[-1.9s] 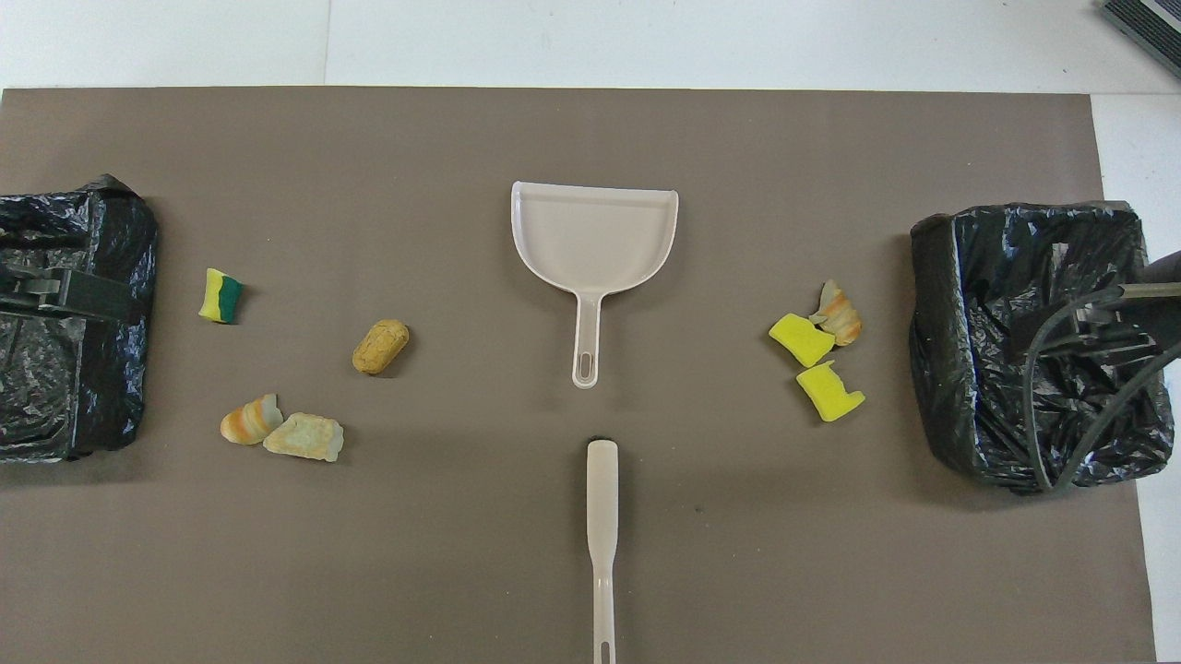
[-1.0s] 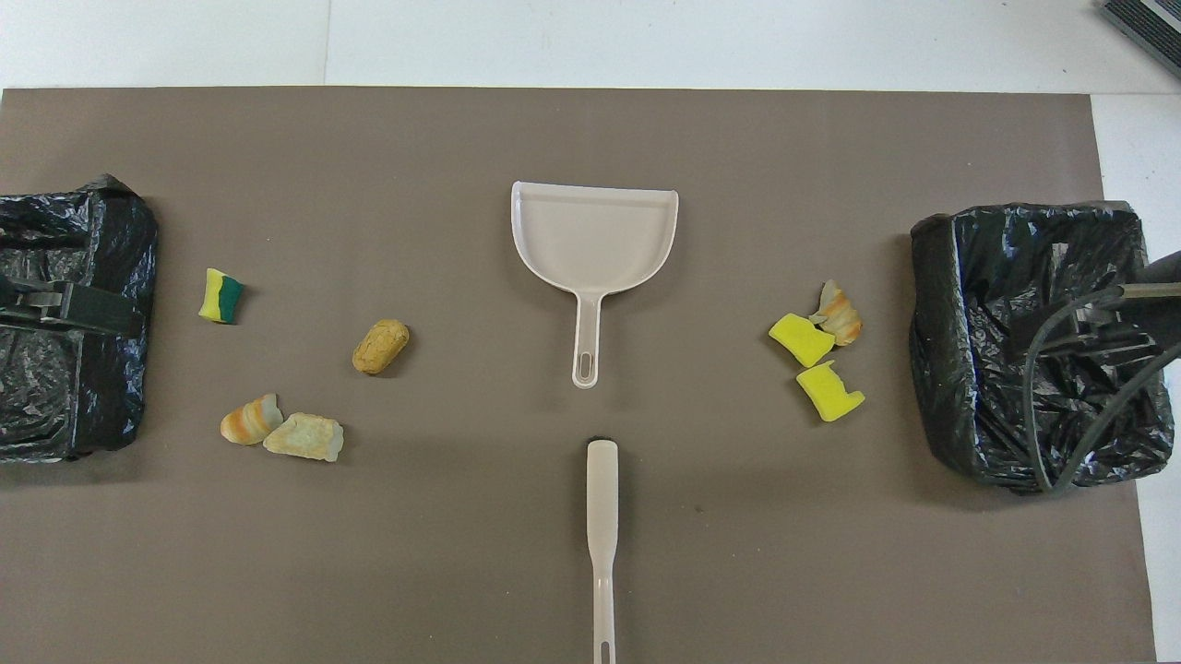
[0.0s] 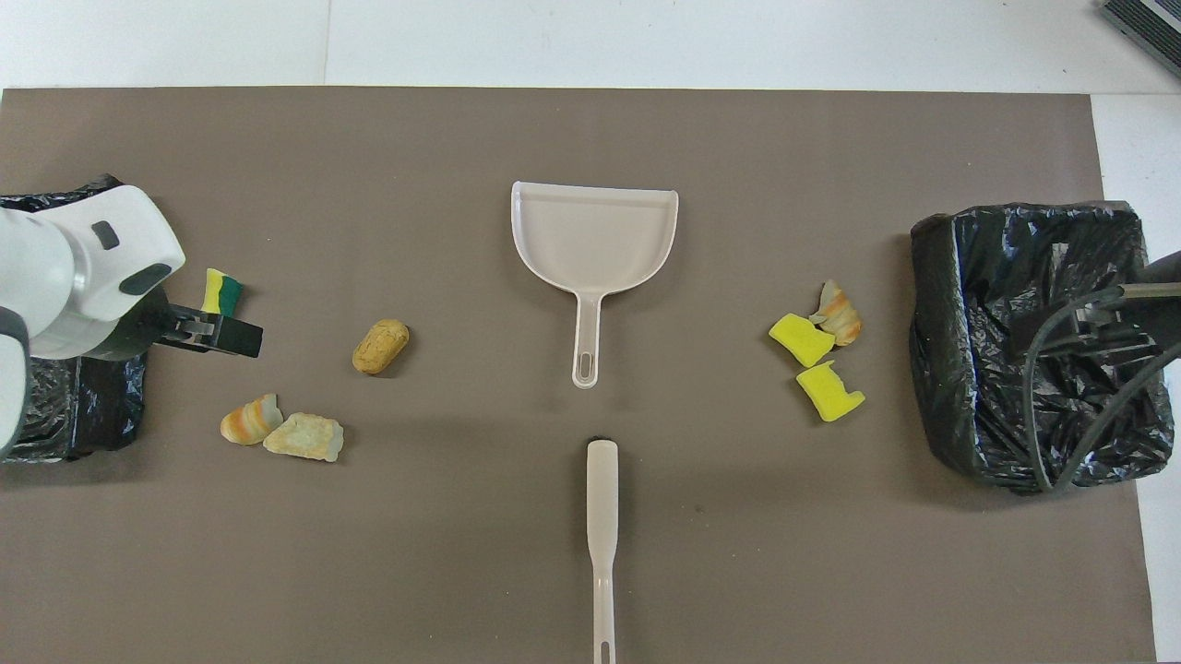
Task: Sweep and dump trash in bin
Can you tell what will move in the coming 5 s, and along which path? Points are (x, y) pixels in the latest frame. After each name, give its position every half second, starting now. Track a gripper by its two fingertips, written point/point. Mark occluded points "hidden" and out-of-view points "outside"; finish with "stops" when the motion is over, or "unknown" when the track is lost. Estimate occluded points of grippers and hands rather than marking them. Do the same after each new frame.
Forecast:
beige hand brush: (602, 544) (602, 544) (602, 544) (602, 544) (602, 544) (600, 545) (549, 541) (465, 511) (363, 441) (249, 361) (164, 327)
robot's left gripper: (250, 343)/(164, 330) (400, 376)/(323, 365) (552, 481)/(480, 466) (631, 592)/(562, 572) (636, 606)/(569, 588) (613, 595)/(588, 589) (561, 586)/(542, 582) (466, 571)/(446, 569) (382, 498)/(359, 499) (257, 400)/(233, 400) (153, 360)/(128, 360)
robot's right gripper: (1111, 350)/(1011, 351) (1111, 350)/(1011, 351) (1122, 358)/(1021, 357) (1055, 341)/(959, 345) (821, 306)/(739, 310) (698, 318)/(623, 312) (643, 321)/(574, 308) (621, 326)/(553, 316) (604, 339)/(550, 332) (611, 329)/(588, 327) (621, 324)/(598, 325)

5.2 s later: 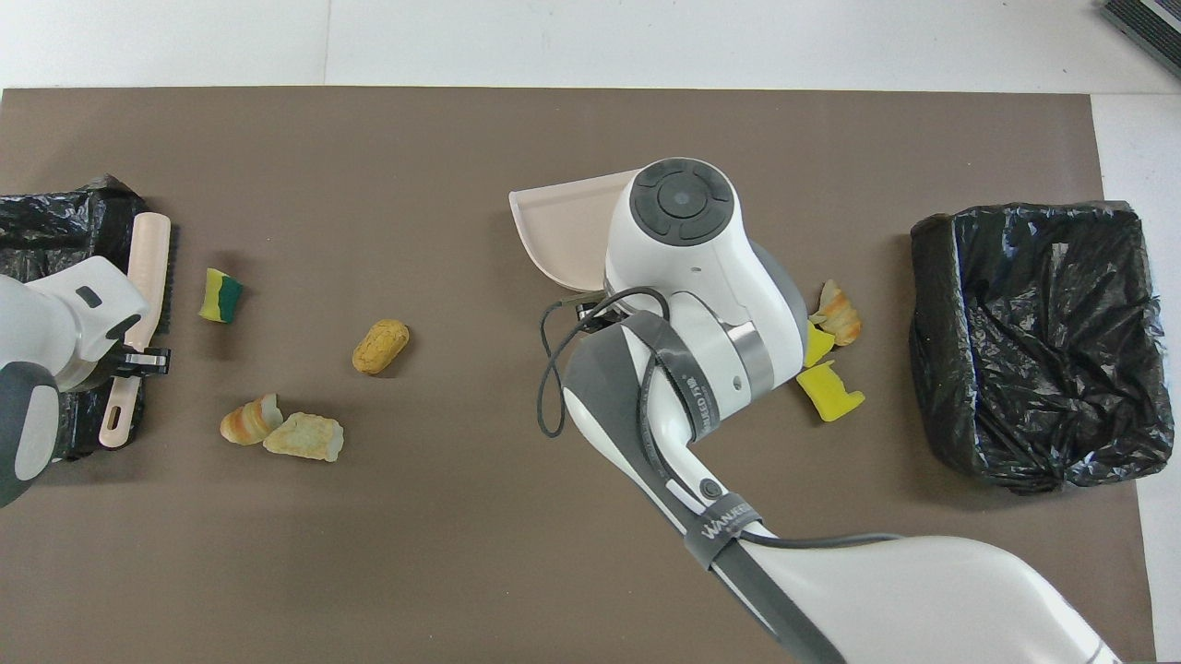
beige dustpan: (603, 242) (600, 331) (558, 362) (542, 369) (506, 396) (500, 389) stops
beige hand brush: (140, 321) (218, 335) (282, 360) (266, 365) (326, 375) (333, 366) (288, 349) (244, 331) (197, 326) (183, 348) (387, 385)
yellow and green sponge piece: (221, 295) (251, 300) (325, 325) (303, 325) (355, 333) (365, 324) (323, 309) (281, 290) (235, 285) (177, 301) hidden
brown oval nugget: (380, 345) (380, 345) (380, 345) (380, 345) (382, 345) (384, 345) hidden (245, 325) (244, 326) (276, 328) (434, 348)
robot's left gripper: (145, 365)/(121, 364) (212, 378)/(193, 373) (274, 404)/(254, 400) (275, 415)/(254, 418) (356, 413)/(336, 418) (391, 425)/(373, 428) (290, 382)/(272, 385) (241, 366)/(223, 370) (161, 384)/(142, 389) (293, 411)/(273, 413) (401, 419)/(381, 420)
robot's right gripper: (648, 324)/(624, 329) (686, 382)/(669, 399) (654, 392)/(642, 413) (631, 394)/(625, 416) (604, 398)/(599, 421) (593, 387)/(588, 410) stops

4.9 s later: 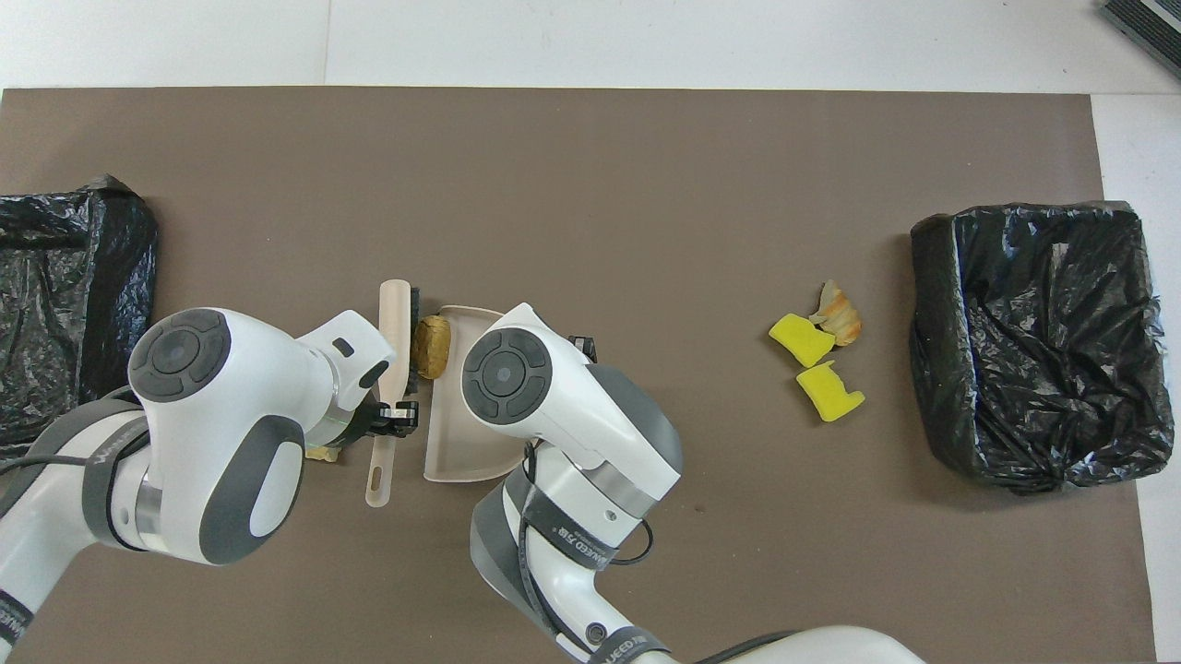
beige hand brush: (393, 384) (338, 409) (274, 477) (216, 502) (276, 486) (371, 433) (447, 423) (434, 411) (393, 396) (351, 382) (278, 382)
yellow and green sponge piece: hidden (353, 362) (280, 433) (249, 459) (301, 463) (390, 410) (461, 380) hidden hidden (452, 391) (452, 391)
brown oval nugget: (430, 347) (457, 354) (465, 360) (465, 360) (465, 360) (463, 360) hidden (498, 343) stops
orange striped croissant piece: hidden hidden hidden (253, 417) (295, 403) (391, 360) hidden hidden hidden hidden hidden
pale bread piece: (304, 437) (305, 437) (307, 439) (303, 448) (335, 437) (414, 397) (462, 355) (463, 336) stops
robot's left gripper: (400, 424)/(381, 425) (366, 443)/(345, 453) (294, 508)/(275, 522) (238, 532)/(219, 544) (292, 524)/(273, 532) (386, 468)/(368, 475) (489, 465)/(470, 469) (453, 444)/(433, 449) (427, 431)/(407, 437) (358, 424)/(337, 429) (280, 430)/(258, 434)

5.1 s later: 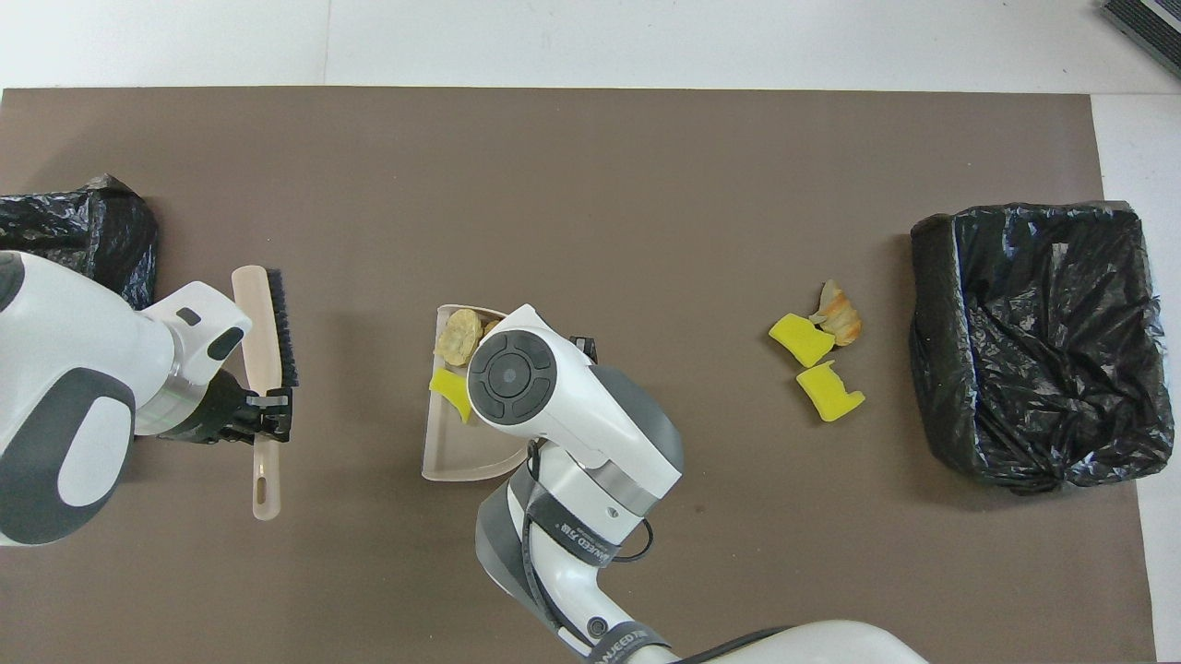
beige dustpan: (495, 395) (500, 383) (522, 338) (682, 280) (857, 284) (1059, 344) (1175, 375) (1167, 361) (1146, 357) (1086, 338) (983, 285)
beige hand brush: (266, 382) (258, 387) (255, 391) (352, 421) (487, 493) (507, 517) (516, 525) stops
yellow and green sponge piece: (452, 391) (458, 379) (481, 333) (645, 279) (813, 286) (1003, 342) (1106, 380) (1090, 380) (1089, 380) hidden (1091, 378)
brown oval nugget: (498, 343) (506, 332) (538, 290) (704, 234) (868, 232) (1064, 282) (1156, 310) (1085, 303) (1023, 295) (1031, 282) hidden
orange striped croissant piece: hidden hidden (535, 343) (695, 293) (866, 297) (1066, 346) (1158, 372) (1069, 371) (980, 378) (980, 378) hidden
pale bread piece: (460, 338) (466, 325) (490, 274) (647, 221) (809, 227) (994, 287) (1063, 342) (994, 356) (997, 342) (995, 339) hidden
robot's left gripper: (275, 431)/(254, 435) (275, 433)/(253, 437) (271, 437)/(249, 441) (371, 470)/(350, 472) (501, 538)/(481, 539) (530, 566)/(510, 567) (527, 566)/(508, 569) (525, 511)/(457, 529) (434, 389)/(362, 408) (293, 334)/(215, 338) (175, 313)/(88, 313)
robot's right gripper: (590, 386)/(587, 409) (585, 385)/(582, 408) (620, 346)/(614, 369) (809, 282)/(805, 306) (985, 275)/(985, 300) outside outside outside outside outside (1146, 291)/(1138, 319)

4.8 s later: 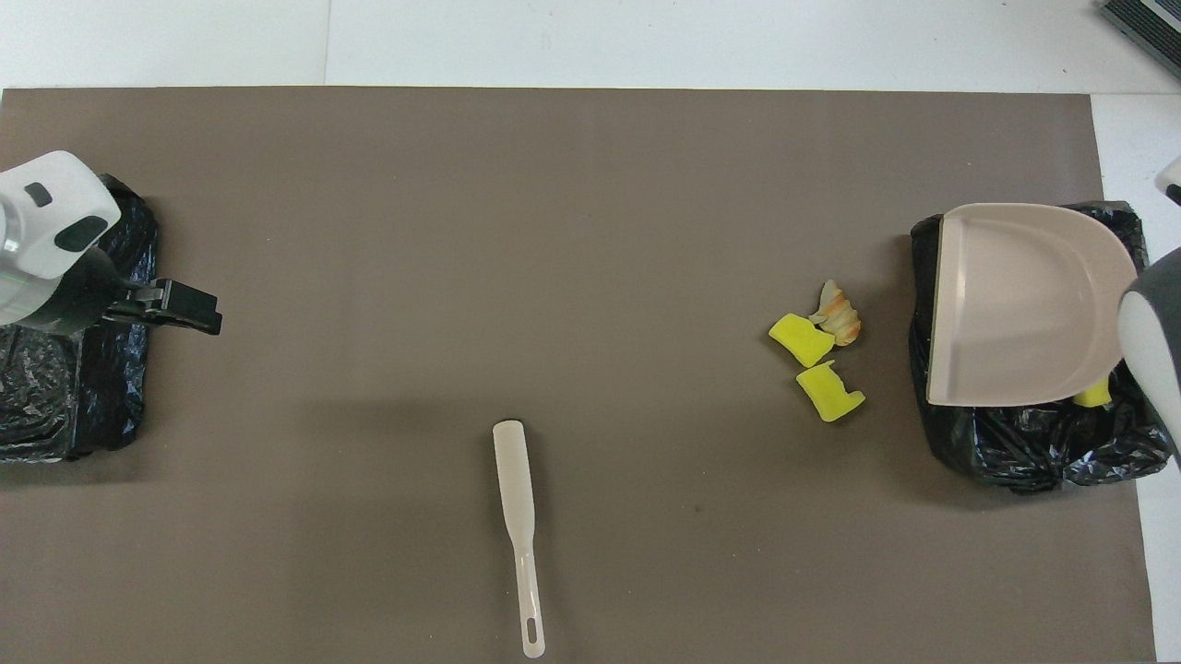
beige dustpan: (1033, 304) (915, 259) (819, 229) (702, 231) (626, 240) (569, 262) (556, 268) stops
robot's left gripper: (206, 321)/(122, 321) (153, 301)/(61, 299) (135, 315)/(37, 311) (133, 322)/(32, 316) (131, 323)/(31, 317) (131, 326)/(31, 320) (133, 327)/(33, 321) (136, 327)/(35, 321) (141, 330)/(41, 323) (155, 337)/(55, 329) (162, 342)/(63, 333)
robot's right gripper: outside (1077, 289)/(1063, 315) (888, 304)/(865, 322) (752, 325)/(726, 333) (612, 352)/(587, 352) (559, 365)/(536, 363) (569, 365)/(526, 362) (572, 393)/(504, 391) (569, 530)/(501, 536) (567, 597)/(509, 606) (546, 592)/(526, 596)

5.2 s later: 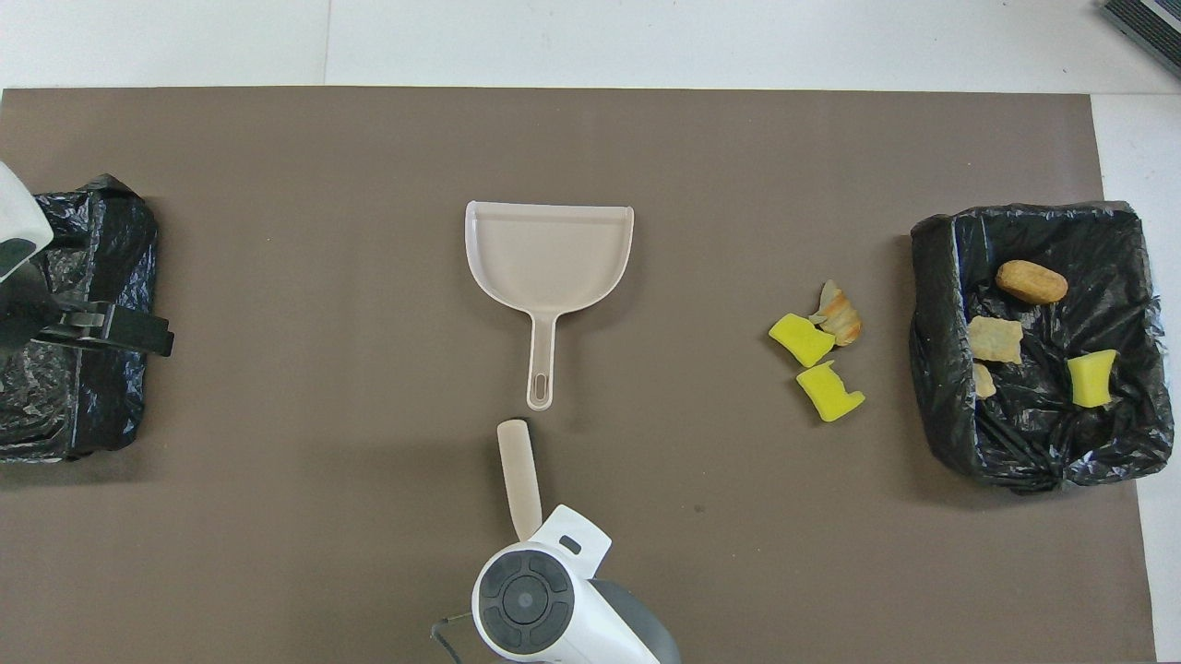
beige dustpan: (548, 271) (548, 271) (548, 271) (548, 271) (548, 271) (548, 271) (559, 271) (567, 262) (545, 264) (518, 303) (502, 312)
beige hand brush: (528, 527) (549, 527) (619, 539) (670, 529) hidden hidden hidden (872, 408) (863, 403) (850, 406) (841, 408)
yellow sponge piece: (801, 338) (801, 338) (801, 338) (801, 338) (801, 338) (801, 338) (799, 337) (794, 335) (784, 333) (773, 330) (771, 328)
yellow sponge piece: (829, 391) (829, 391) (829, 391) (829, 391) hidden (829, 391) (825, 389) (819, 386) (809, 384) (791, 384) (784, 384)
pointed croissant piece: (838, 315) (838, 315) (838, 315) (838, 315) (838, 315) (838, 315) (835, 312) (827, 307) (817, 303) (806, 299) (803, 297)
robot's left gripper: (161, 342)/(63, 333) (191, 321)/(94, 311) (307, 274)/(220, 267) (464, 274)/(388, 267) (561, 343)/(493, 327) (582, 378)/(516, 359) (563, 377)/(534, 371) (535, 353)/(511, 346) (471, 336)/(450, 323) (418, 351)/(407, 329) (383, 351)/(377, 328)
robot's right gripper: (542, 590)/(522, 594) (577, 609)/(555, 613) (629, 631)/(607, 632) (750, 568)/(727, 567) (885, 499)/(861, 497) (892, 497)/(870, 494) (882, 488)/(860, 485) (866, 461)/(845, 459) (852, 461)/(831, 458) (840, 464)/(820, 461) (833, 466)/(813, 463)

